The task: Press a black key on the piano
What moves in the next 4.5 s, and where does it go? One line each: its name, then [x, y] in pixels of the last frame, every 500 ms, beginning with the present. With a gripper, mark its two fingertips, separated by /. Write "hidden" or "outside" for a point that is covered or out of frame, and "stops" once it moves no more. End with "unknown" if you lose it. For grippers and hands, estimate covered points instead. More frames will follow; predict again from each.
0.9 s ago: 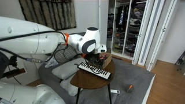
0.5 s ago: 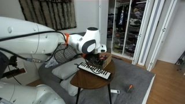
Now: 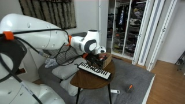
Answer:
gripper: [100, 69]/[93, 65] [101, 71]/[96, 68] [99, 70]/[98, 70] [99, 70]/[99, 70] [100, 70]/[100, 70] [100, 70]/[100, 70] [100, 71]/[100, 71] [100, 69]/[100, 69] [102, 66]/[100, 65] [102, 66]/[96, 64]

